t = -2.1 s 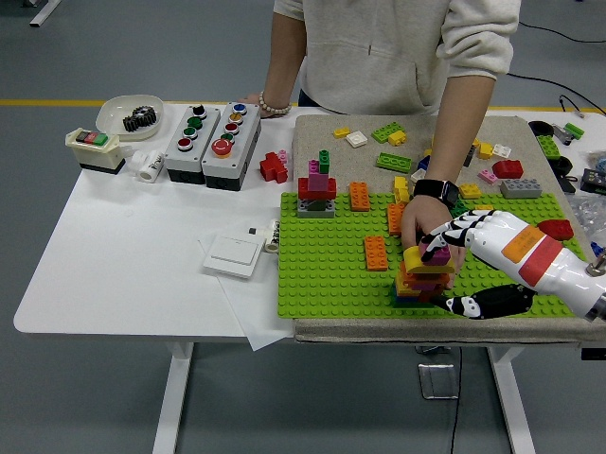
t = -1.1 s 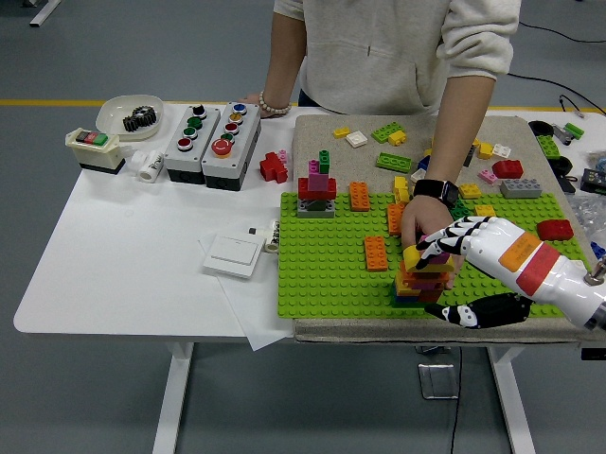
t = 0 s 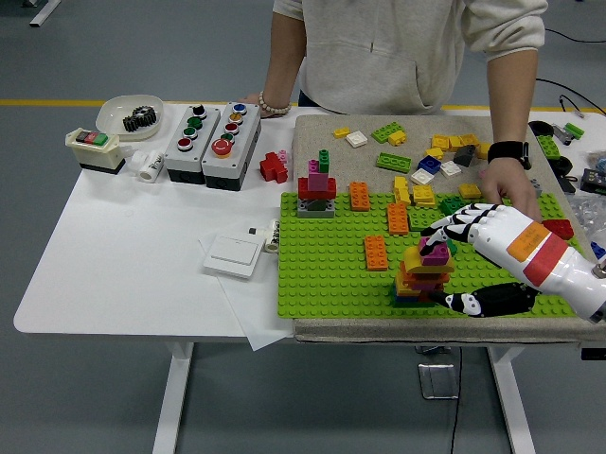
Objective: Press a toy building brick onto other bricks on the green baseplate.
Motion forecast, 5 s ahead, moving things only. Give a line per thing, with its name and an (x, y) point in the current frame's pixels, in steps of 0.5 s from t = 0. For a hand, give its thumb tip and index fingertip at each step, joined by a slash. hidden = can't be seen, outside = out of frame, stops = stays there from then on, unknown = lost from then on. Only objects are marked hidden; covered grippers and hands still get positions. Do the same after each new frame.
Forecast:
flat orange brick: hidden (502, 233) (506, 256) (508, 261) stops
white five-fingered robot hand: (429, 294)/(421, 253) (465, 234)/(461, 191) (514, 220)/(515, 175) (534, 236)/(535, 191) (519, 263)/(515, 221) (499, 277)/(493, 235) (493, 278)/(487, 236) (495, 279)/(489, 235) (497, 279)/(493, 237) (497, 278)/(498, 244) (498, 275)/(502, 251)
human hand with black watch on the right: (495, 213)/(519, 228) (504, 225)/(517, 238) (505, 223)/(515, 243) (467, 170)/(477, 183) (426, 109)/(433, 115) (443, 105)/(455, 107) (437, 115)/(454, 116) stops

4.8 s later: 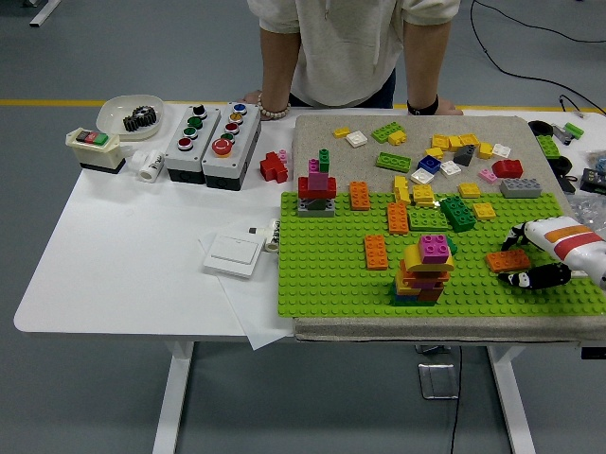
flat orange brick: (508, 261) (510, 263) (511, 262) (511, 254) (512, 233) (517, 200) (498, 201) (474, 213) (452, 225) (436, 232) (429, 236)
white five-fingered robot hand: (498, 275)/(502, 250) (497, 274)/(503, 252) (498, 271)/(504, 251) (497, 264)/(503, 243) (499, 242)/(506, 221) (503, 210)/(508, 187) (485, 214)/(488, 188) (462, 227)/(463, 198) (440, 240)/(440, 211) (426, 247)/(426, 218) (418, 251)/(418, 221)
human hand with black watch on the right: (437, 115)/(454, 116) (437, 115)/(454, 116) (437, 115)/(454, 116) (437, 115)/(454, 116) (440, 102)/(453, 105) (405, 160)/(426, 185) (405, 168)/(428, 190) (405, 173)/(429, 191) (407, 172)/(428, 189) (408, 171)/(425, 187) (408, 171)/(424, 186)

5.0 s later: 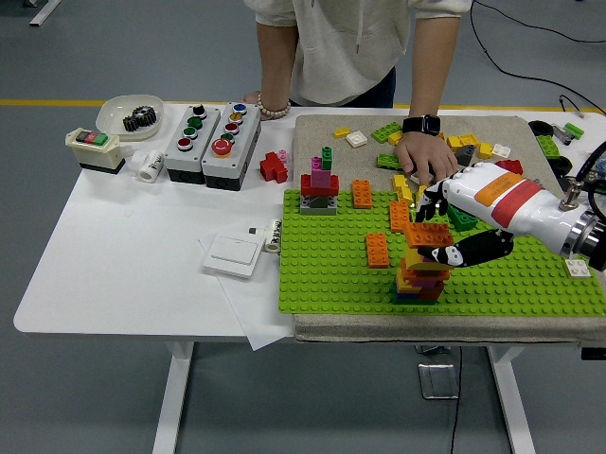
flat orange brick: (429, 236) (378, 296) (219, 304) (219, 304) (219, 304) (219, 304) (219, 304) (219, 304) (219, 304) (350, 196) (508, 265)
white five-fingered robot hand: (418, 251)/(418, 221) (419, 253)/(419, 227) (424, 232)/(425, 206) (454, 213)/(454, 182) (488, 210)/(491, 176) (516, 241)/(521, 209) (529, 299)/(536, 273) (530, 309)/(538, 287) (531, 311)/(540, 290) (550, 274)/(562, 254) (573, 268)/(585, 225)
human hand with black watch on the right: (408, 171)/(424, 186) (408, 171)/(424, 186) (408, 171)/(424, 186) (408, 171)/(424, 186) (407, 171)/(424, 186) (405, 166)/(425, 186) (417, 155)/(436, 186) (414, 160)/(422, 171) (223, 308)/(233, 315) (358, 191)/(366, 208) (516, 251)/(528, 274)

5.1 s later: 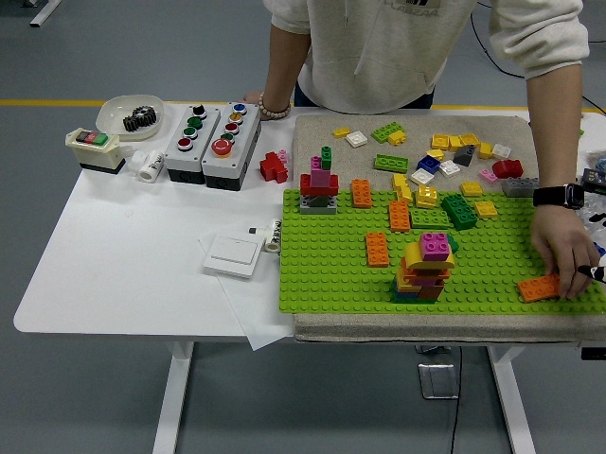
white five-fingered robot hand: (578, 269)/(590, 219) (569, 279)/(573, 217) (546, 298)/(533, 241) (537, 299)/(522, 253) (536, 298)/(524, 264) (540, 299)/(527, 267) (537, 302)/(523, 268) (538, 305)/(522, 269) (538, 307)/(523, 272) (536, 304)/(523, 275) (536, 296)/(525, 271)
human hand with black watch on the right: (549, 272)/(562, 296) (496, 192)/(517, 212) (420, 159)/(447, 175) (415, 162)/(440, 182) stops

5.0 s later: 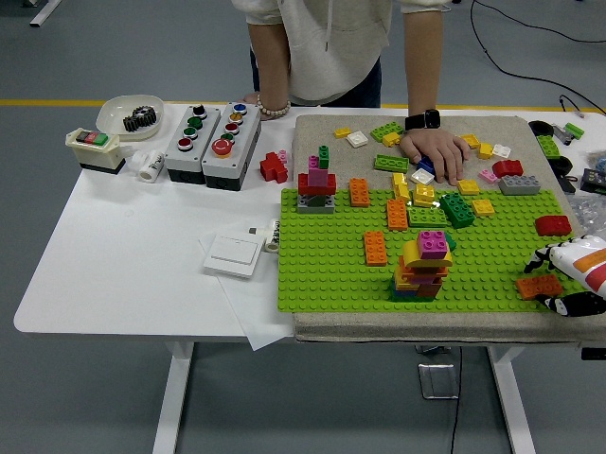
small blue brick: (428, 166) (428, 166) (428, 166) (428, 166) (428, 166) (428, 165) (430, 157) (436, 115) (418, 48) hidden (382, 35)
human hand with black watch on the right: (416, 161)/(440, 182) (416, 161)/(440, 182) (416, 161)/(440, 182) (416, 161)/(440, 182) (416, 161)/(440, 182) (415, 161)/(440, 177) (416, 155)/(440, 167) (423, 112)/(444, 124) (408, 57)/(427, 50) outside (381, 41)/(386, 42)

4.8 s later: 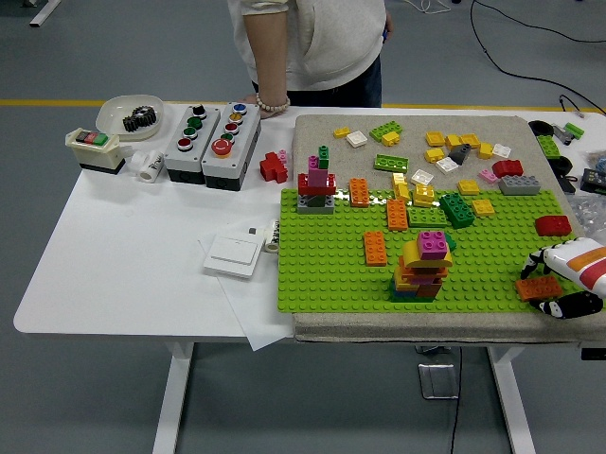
flat orange brick: (539, 288) (539, 289) (539, 290) (539, 289) (539, 285) (541, 270) (545, 244) (535, 218) (518, 205) (491, 213) (459, 221)
small blue brick: (382, 34) (382, 37) (396, 21) hidden (417, 34) hidden (387, 51) (390, 51) stops
white five-fingered robot hand: (529, 302)/(522, 278) (529, 302)/(522, 279) (528, 302)/(522, 279) (526, 299)/(522, 276) (526, 294)/(522, 271) (529, 280)/(525, 258) (532, 256)/(528, 232) (524, 231)/(518, 205) (507, 220)/(500, 192) (481, 228)/(473, 199) (450, 236)/(440, 209)
human hand with black watch on the right: (381, 40)/(386, 40) (381, 43)/(386, 44) (393, 26)/(400, 32) outside (411, 40)/(417, 48) (390, 47)/(395, 51) (387, 54)/(393, 57) (388, 56)/(393, 61) (388, 57)/(393, 62) (388, 57)/(393, 62) (390, 55)/(397, 60)

